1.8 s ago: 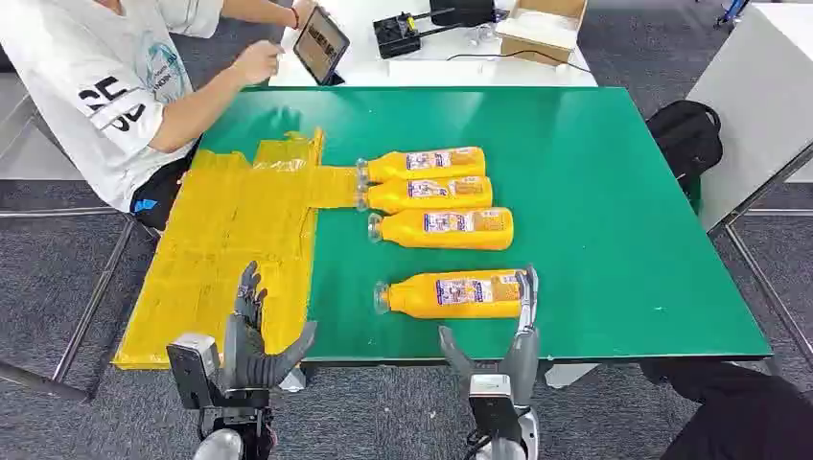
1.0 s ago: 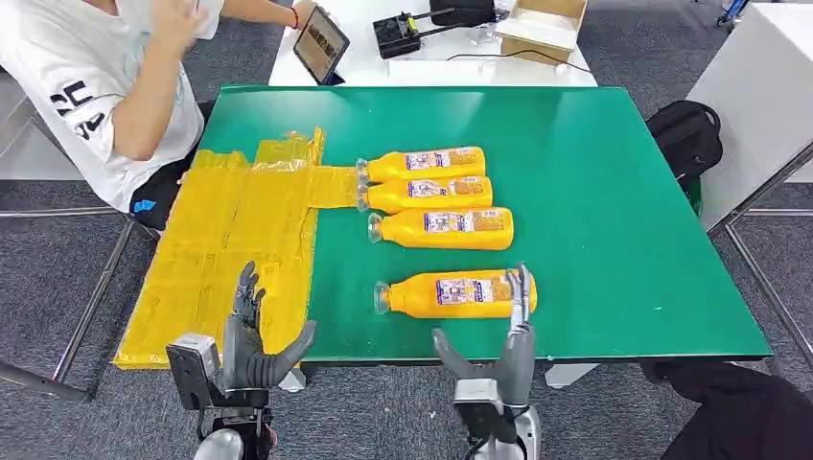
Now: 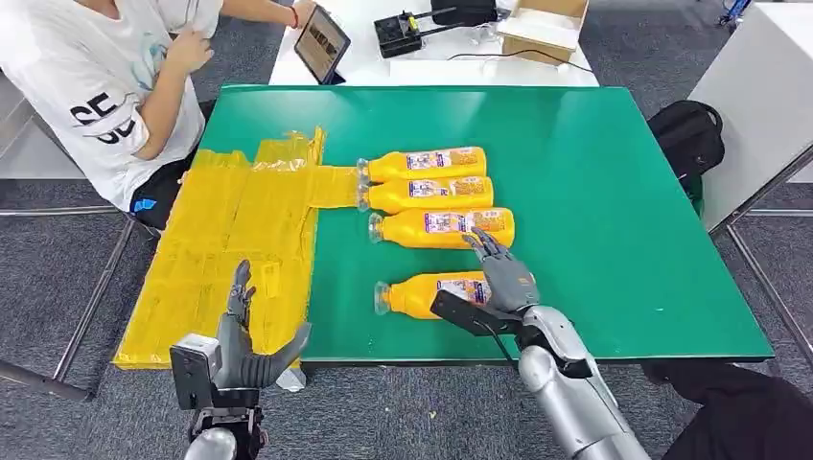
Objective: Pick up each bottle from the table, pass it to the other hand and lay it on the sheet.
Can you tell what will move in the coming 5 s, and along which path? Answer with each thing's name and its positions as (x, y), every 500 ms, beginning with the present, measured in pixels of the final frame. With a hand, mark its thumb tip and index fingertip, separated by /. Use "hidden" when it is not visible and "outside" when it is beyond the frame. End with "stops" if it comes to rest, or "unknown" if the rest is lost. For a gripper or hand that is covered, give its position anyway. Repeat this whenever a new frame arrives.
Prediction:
orange detergent bottle: (457, 295) (457, 293) (457, 292) (456, 281) (455, 266) (424, 264) (432, 236) (434, 227) (406, 242) (379, 257) (353, 271)
orange detergent bottle: (443, 229) (443, 229) (443, 229) (443, 227) (443, 225) (443, 225) (443, 225) (444, 225) (445, 225) (446, 225) (457, 262)
left robot hand: (307, 325)/(244, 262) (306, 325)/(244, 263) (304, 325)/(244, 265) (304, 325)/(245, 266) (304, 325)/(246, 267) (306, 325)/(247, 267) (326, 317)/(273, 255) (346, 312)/(297, 244) (358, 312)/(311, 239) (370, 311)/(325, 235) (370, 312)/(330, 236)
right robot hand: (445, 295)/(465, 236) (449, 298)/(464, 243) (452, 301)/(463, 250) (460, 297)/(468, 251) (467, 287)/(476, 247) (450, 291)/(451, 249) (449, 282)/(470, 226) (440, 281)/(476, 220) (412, 293)/(447, 234) (385, 305)/(418, 249) (371, 323)/(395, 260)
human hand (person in white shirt) on the left: (203, 37)/(212, 48) outside outside outside (188, 172)/(184, 184) outside outside outside outside (387, 182)/(412, 200) (400, 219)/(423, 231)

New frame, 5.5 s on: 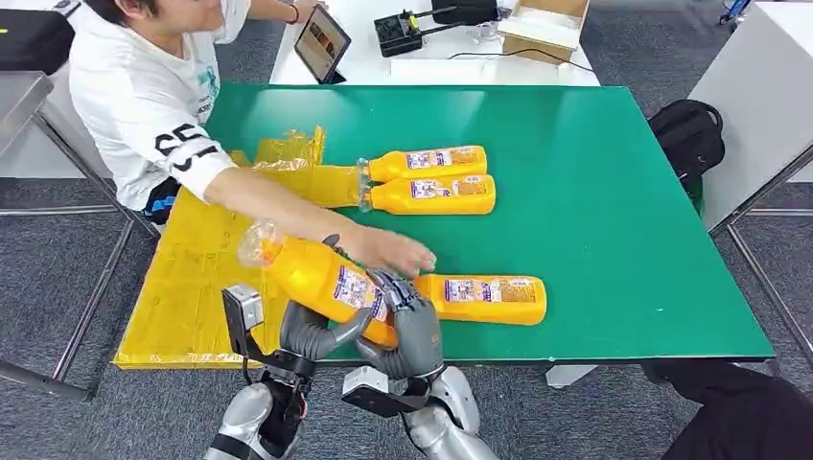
orange detergent bottle: (328, 285) (322, 289) (316, 290) (309, 290) (297, 281) (272, 261) (225, 250) (197, 260) (196, 269) (208, 265) (213, 265)
left robot hand: (371, 313)/(334, 236) (367, 311)/(335, 238) (359, 308)/(338, 244) (351, 305)/(333, 252) (340, 292)/(312, 247) (318, 271)/(268, 236) (254, 259)/(227, 223) (216, 269)/(213, 230) (214, 278)/(213, 238) (229, 271)/(223, 232) (250, 260)/(232, 220)
right robot hand: (357, 341)/(372, 271) (350, 344)/(364, 274) (344, 345)/(355, 274) (336, 346)/(346, 273) (326, 346)/(349, 265) (349, 340)/(375, 245) (408, 318)/(437, 215) (451, 300)/(489, 194) (455, 299)/(495, 193) (441, 300)/(471, 199) (432, 296)/(458, 204)
human hand (person in white shirt) on the left: (413, 255)/(434, 263) (235, 82)/(233, 89) outside outside outside outside outside outside outside outside (206, 100)/(213, 111)
human hand with black sleeve: outside outside outside outside outside (742, 443)/(703, 430) (722, 438)/(683, 424) (701, 437)/(662, 423) (725, 445)/(671, 428) (754, 447)/(695, 425) (775, 441)/(722, 421)

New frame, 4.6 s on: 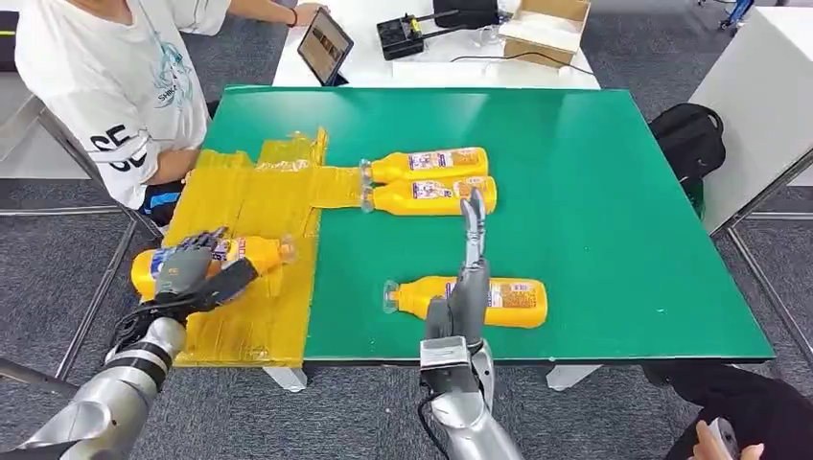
orange detergent bottle: (211, 263) (213, 266) (211, 264) (236, 180) (249, 147) stops
orange detergent bottle: (466, 301) (466, 301) (466, 301) (466, 301) (466, 301) (466, 297) (468, 282) (467, 267) (450, 264) (438, 233) (419, 230)
left robot hand: (232, 269)/(225, 230) (254, 258)/(234, 217) (213, 235)/(178, 205) (203, 264)/(113, 238) (239, 290)/(152, 249) (252, 292)/(170, 250) (260, 296)/(181, 251) (266, 295)/(191, 251) (271, 298)/(198, 252) (309, 298)/(246, 241) (351, 296)/(301, 224)
right robot hand: (437, 300)/(465, 201) (431, 295)/(456, 205) (399, 301)/(441, 211) (413, 305)/(429, 238) (445, 316)/(461, 262) (452, 308)/(471, 257) (468, 296)/(482, 251) (474, 288)/(481, 251) (464, 290)/(469, 251) (453, 270)/(474, 218) (432, 274)/(462, 214)
human hand (person in white shirt) on the left: outside (206, 100)/(213, 111) (169, 222)/(155, 252) (198, 165)/(185, 188) (211, 130)/(218, 140) (194, 150)/(195, 163) (190, 172)/(185, 185) stops
human hand with black sleeve: (760, 447)/(700, 424) (779, 440)/(728, 421) outside outside outside outside outside outside outside outside outside

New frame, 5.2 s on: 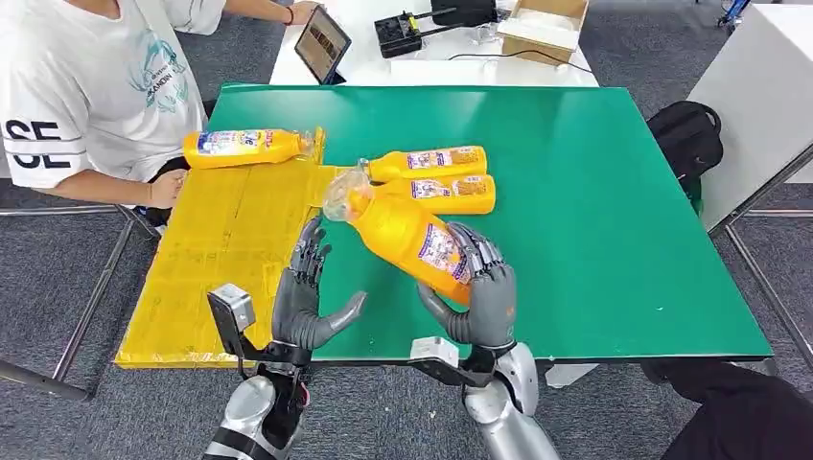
orange detergent bottle: (409, 241) (386, 260) (363, 279) (340, 297) (337, 296) (320, 280) (207, 219) (175, 241) (194, 272) (201, 276) (213, 269)
orange detergent bottle: (429, 196) (429, 196) (429, 196) (429, 196) (429, 196) (456, 253) (459, 300) stops
left robot hand: (363, 295)/(318, 217) (366, 298)/(325, 222) (369, 301)/(332, 227) (372, 304)/(339, 233) (368, 301)/(338, 248) (354, 277)/(315, 233) (252, 212)/(178, 188) (224, 249)/(222, 198) (238, 272)/(241, 234) (248, 276)/(250, 239) (270, 274)/(254, 227)
right robot hand: (420, 286)/(450, 226) (394, 305)/(420, 245) (367, 324)/(390, 263) (340, 343)/(361, 282) (338, 342)/(357, 281) (324, 358)/(358, 264) (347, 334)/(366, 236) (414, 314)/(434, 210) (422, 313)/(446, 207) (414, 313)/(431, 211) (412, 309)/(426, 212)
human hand (person in white shirt) on the left: (185, 173)/(182, 184) (180, 154)/(180, 166) (175, 135)/(178, 147) (170, 116)/(177, 128) (352, 172)/(365, 193) (399, 244)/(414, 269) (387, 290)/(391, 319) (258, 57)/(267, 70) outside outside outside
human hand with black sleeve: outside outside outside outside outside outside (800, 435)/(757, 417) (736, 422)/(696, 403) (723, 430)/(686, 409) (746, 436)/(694, 412) (771, 434)/(715, 409)

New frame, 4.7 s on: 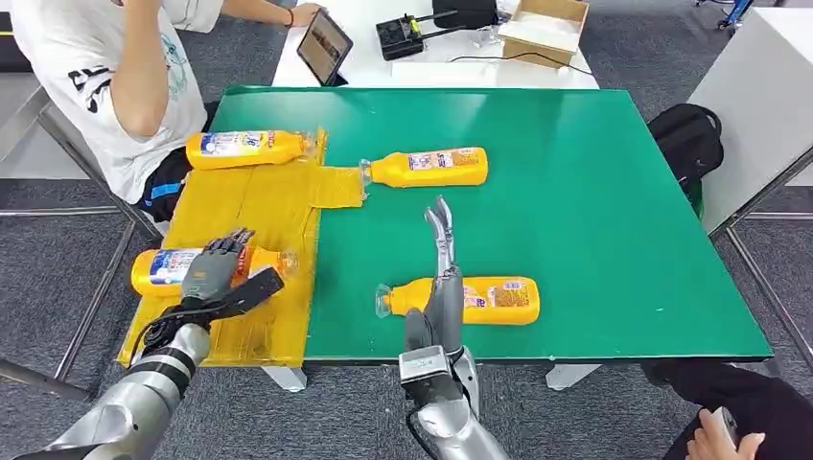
orange detergent bottle: (210, 269) (216, 269) (216, 269) (218, 265) (239, 203) (249, 173) stops
orange detergent bottle: (459, 300) (459, 300) (459, 300) (459, 300) (459, 298) (459, 289) (459, 277) (455, 270) (437, 244) (452, 214) (453, 208)
orange detergent bottle: (424, 166) (424, 166) (424, 166) (424, 166) (424, 166) (424, 166) (424, 166) (424, 166) (424, 166) (424, 166) (440, 205)
left robot hand: (258, 274)/(250, 231) (276, 272)/(250, 223) (223, 253)/(158, 220) (226, 267)/(143, 230) (250, 283)/(172, 237) (262, 287)/(190, 238) (270, 285)/(202, 236) (279, 284)/(213, 233) (293, 289)/(229, 236) (307, 291)/(244, 236) (340, 302)/(301, 232)
right robot hand: (414, 311)/(428, 211) (409, 308)/(423, 215) (387, 311)/(409, 233) (419, 316)/(439, 252) (449, 313)/(466, 261) (467, 304)/(481, 255) (480, 294)/(489, 251) (483, 291)/(488, 255) (466, 288)/(480, 240) (470, 274)/(504, 218) (467, 271)/(516, 214)
human hand (person in white shirt) on the left: outside outside (128, 10)/(152, 20) (171, 161)/(169, 184) (208, 179)/(207, 203) (205, 94)/(214, 120) (193, 56)/(205, 81) (191, 66)/(201, 85) (203, 61)/(213, 82) (322, 118)/(331, 142) (396, 195)/(404, 219)
human hand with black sleeve: (760, 436)/(703, 413) (779, 432)/(724, 405) outside outside outside outside outside outside outside outside outside

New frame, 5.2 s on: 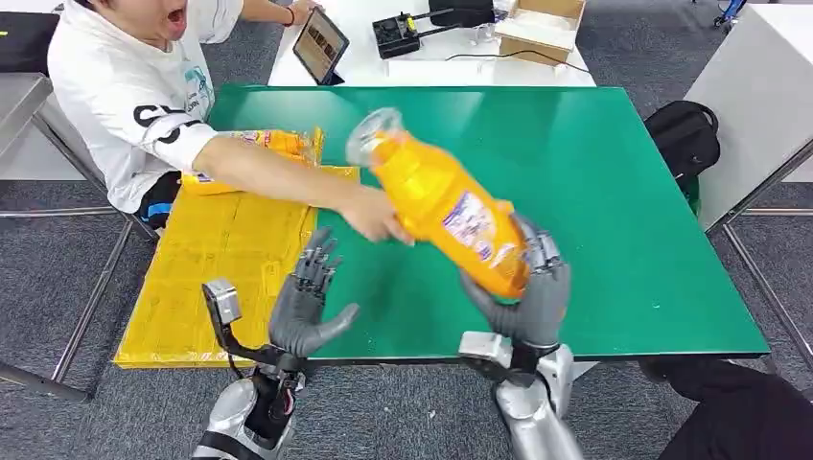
orange detergent bottle: (447, 210) (379, 250) (340, 277) (319, 291) (314, 294) (300, 283) (260, 253) (229, 250) (225, 273) (225, 272) (239, 266)
orange detergent bottle: (448, 224) (437, 295) (440, 296) stops
left robot hand: (354, 308)/(327, 230) (375, 319)/(346, 249) (358, 321)/(343, 237) (346, 318)/(339, 239) (338, 308)/(331, 254) (330, 292)/(316, 245) (295, 262)/(276, 223) (244, 262)/(241, 221) (239, 282)/(243, 245) (241, 280)/(243, 244) (271, 286)/(250, 222)
right robot hand: (462, 273)/(514, 216) (398, 313)/(440, 250) (368, 336)/(397, 270) (352, 347)/(372, 279) (345, 352)/(363, 281) (341, 357)/(367, 279) (378, 344)/(412, 253) (462, 304)/(499, 208) (466, 301)/(503, 205) (470, 299)/(506, 205) (418, 288)/(480, 206)
human hand (person in white shirt) on the left: (405, 219)/(413, 243) (389, 300)/(396, 318) (369, 224)/(383, 233) (273, 100)/(286, 115) (167, 31)/(182, 37) (147, 22)/(176, 31) (146, 33)/(172, 45) (165, 28)/(175, 28) (137, 6)/(149, 6) (131, 5)/(145, 11) (152, 17)/(166, 20)
human hand (person in white shirt) on the right: (307, 15)/(319, 4) (307, 15)/(319, 4) (307, 15)/(318, 4) (305, 15)/(316, 4) (305, 15)/(316, 4) (305, 15)/(316, 4) (266, 12)/(277, 3) (170, 5)/(178, 0) (199, 17)/(210, 4) (201, 22)/(211, 6) (207, 25)/(216, 11)
human hand with black sleeve: outside outside outside outside outside outside (785, 433)/(755, 423) (720, 428)/(683, 408) (720, 430)/(673, 413) (746, 435)/(696, 418) (756, 440)/(704, 422)

